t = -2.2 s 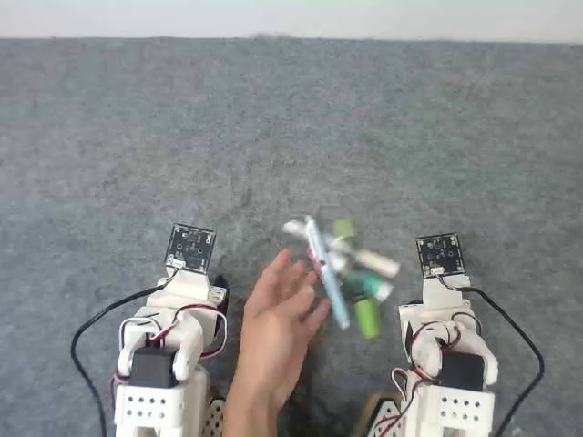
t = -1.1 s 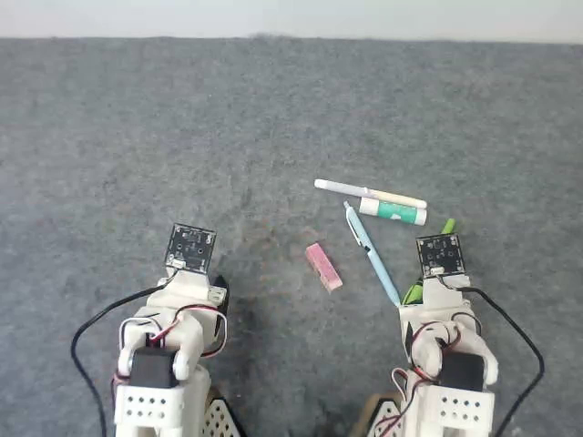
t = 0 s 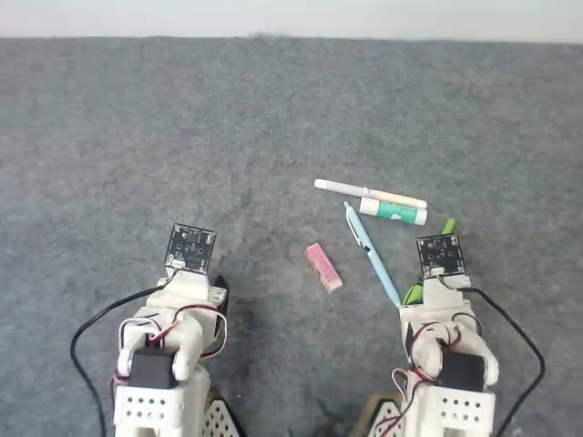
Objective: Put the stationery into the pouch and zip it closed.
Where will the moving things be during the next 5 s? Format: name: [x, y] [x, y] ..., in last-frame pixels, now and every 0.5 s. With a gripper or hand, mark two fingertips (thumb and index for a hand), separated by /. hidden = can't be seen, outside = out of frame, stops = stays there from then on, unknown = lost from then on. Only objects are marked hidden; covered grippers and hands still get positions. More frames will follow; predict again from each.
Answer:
translucent blue-trimmed zip pouch: hidden hidden hidden hidden [274, 167] [270, 210] stops
human hand: outside outside outside outside [196, 252]/[173, 237] [194, 262]/[183, 241] [153, 267]/[157, 227] outside outside outside outside

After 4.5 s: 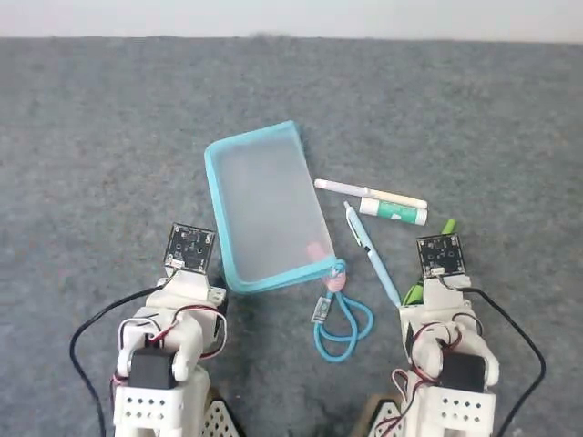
translucent blue-trimmed zip pouch: [269, 208] [269, 208] [269, 208] [269, 208] [269, 208] [269, 208] [266, 206] [263, 204] [265, 200] [269, 191] [270, 190]
left gripper: [208, 275]/[220, 276] [208, 275]/[220, 276] [208, 275]/[220, 276] [194, 273]/[204, 275] [176, 271]/[183, 273] [174, 271]/[181, 273] [174, 271]/[181, 273] [174, 271]/[181, 273] [174, 271]/[181, 273] [173, 269]/[181, 271] [151, 235]/[163, 237]
right gripper: [422, 283]/[430, 282] [422, 283]/[430, 282] [422, 283]/[430, 282] [422, 280]/[430, 279] [414, 273]/[425, 271] [367, 261]/[387, 252] [337, 268]/[364, 253] [327, 274]/[348, 260] [331, 265]/[341, 257] [346, 240]/[353, 235] [347, 232]/[354, 227]

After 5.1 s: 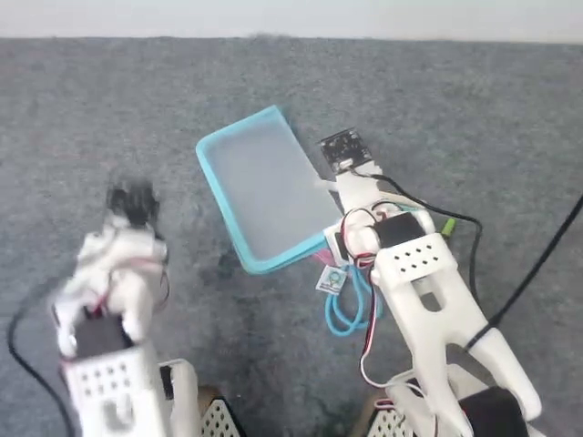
translucent blue-trimmed zip pouch: [270, 190] [263, 192] [235, 185] [208, 178] [208, 194] [208, 210] [216, 220] [211, 211] [220, 202] [240, 197] [240, 190]
left gripper: [146, 227]/[159, 229] [207, 194]/[241, 201] [217, 200]/[245, 209] [228, 206]/[249, 217] [210, 212]/[242, 220] [191, 217]/[235, 222] [198, 223]/[245, 233] [211, 228]/[249, 239] [204, 223]/[235, 233] [180, 208]/[207, 215] [208, 231]/[247, 245]
right gripper: [346, 231]/[353, 227] [337, 239]/[344, 234] [311, 239]/[318, 233] [284, 239]/[291, 233] [300, 241]/[307, 236] [315, 243]/[322, 238] [318, 245]/[325, 239] [310, 229]/[317, 224] [304, 236]/[311, 230] [302, 265]/[310, 259] [304, 245]/[311, 240]

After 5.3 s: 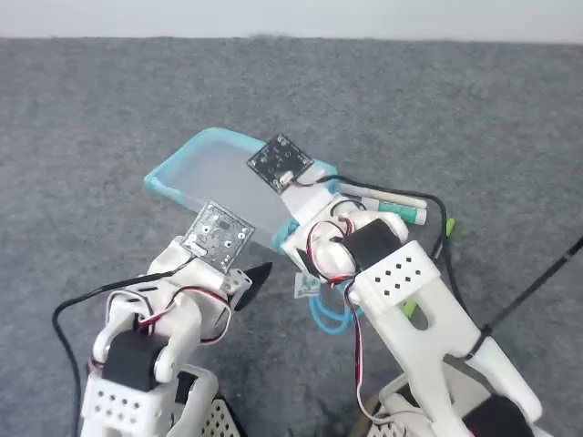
translucent blue-trimmed zip pouch: [240, 187] [240, 186] [240, 186] [236, 183] [239, 167] [252, 148] [249, 147] [247, 147] [248, 149] [255, 158] [261, 167]
left gripper: [225, 244]/[271, 263] [231, 234]/[280, 250] [232, 232]/[282, 249] [228, 229]/[280, 243] [215, 221]/[269, 228] [204, 217]/[257, 222] [201, 217]/[253, 220] [202, 216]/[255, 219] [206, 216]/[254, 220] [205, 216]/[246, 218] [205, 216]/[237, 216]
right gripper: [304, 233]/[312, 228] [305, 228]/[312, 222] [301, 231]/[308, 226] [299, 232]/[307, 227] [300, 244]/[308, 238] [302, 260]/[310, 254] [301, 256]/[308, 250] [294, 253]/[302, 247] [293, 259]/[300, 253] [304, 257]/[312, 252] [316, 256]/[323, 250]

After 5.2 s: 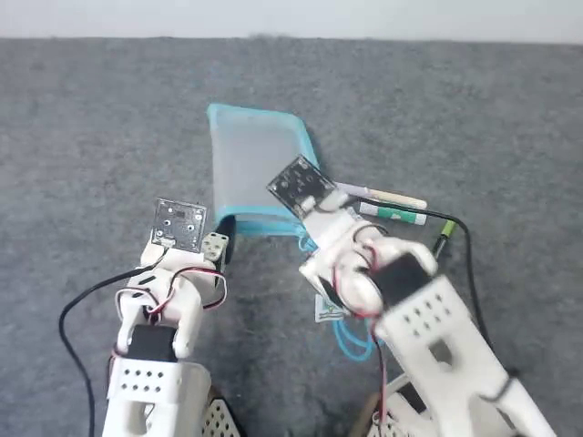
translucent blue-trimmed zip pouch: [263, 170] [297, 196] [280, 189] [266, 184] [252, 179] [243, 176] stops
green and black marker: [429, 268] [429, 268] [429, 268] [429, 268] [429, 268] [429, 268] [429, 268] [429, 268] [424, 266] [419, 266] [412, 269]
green and white glue stick: [393, 211] [393, 211] [393, 211] [393, 211] [393, 211] [393, 211] [393, 211] [393, 211] [393, 211] [393, 211] [379, 208]
left gripper: [205, 216]/[233, 216] [215, 218]/[225, 220] [202, 216]/[210, 218] [195, 215]/[203, 216] [188, 214]/[195, 215] [183, 213]/[190, 214] stops
right gripper: [321, 255]/[328, 249] [327, 279]/[334, 273] [339, 269]/[346, 264] [345, 264]/[353, 259] [351, 259]/[359, 254] [358, 254]/[372, 244] [400, 251]/[423, 239] [427, 255]/[453, 250] [416, 257]/[444, 259] [407, 257]/[430, 259] [407, 255]/[419, 256]

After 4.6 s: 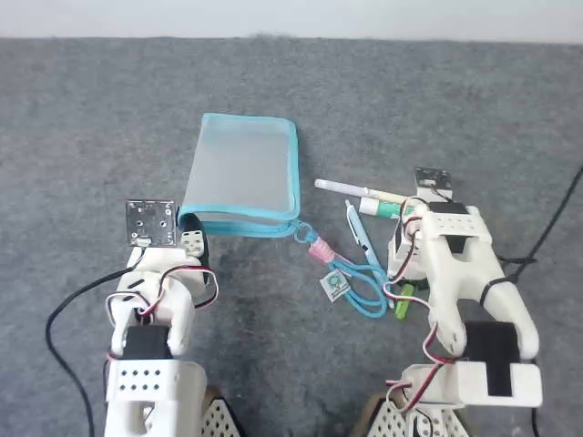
green and black marker: [418, 267] [411, 269] [361, 241] [335, 228] [309, 214] [282, 200] [267, 176] [259, 157] [276, 157] stops
green and white glue stick: [393, 211] [376, 208] hidden hidden hidden hidden hidden hidden [373, 206] [372, 209] [371, 223]
left gripper: [183, 213]/[190, 214] [183, 213]/[190, 214] [183, 213]/[190, 214] [193, 213]/[200, 214] [203, 212]/[210, 214] [213, 212]/[220, 214] [204, 212]/[211, 213] [197, 212]/[204, 213] [200, 217]/[207, 218] stops
right gripper: [407, 257]/[428, 259] [407, 255]/[417, 255] [360, 249]/[370, 243] [332, 232]/[342, 226] [303, 215]/[313, 208] [275, 198]/[285, 191] [295, 195]/[311, 184] [325, 198]/[345, 182] [377, 218]/[396, 194] [376, 221]/[390, 197] [377, 215]/[387, 198]

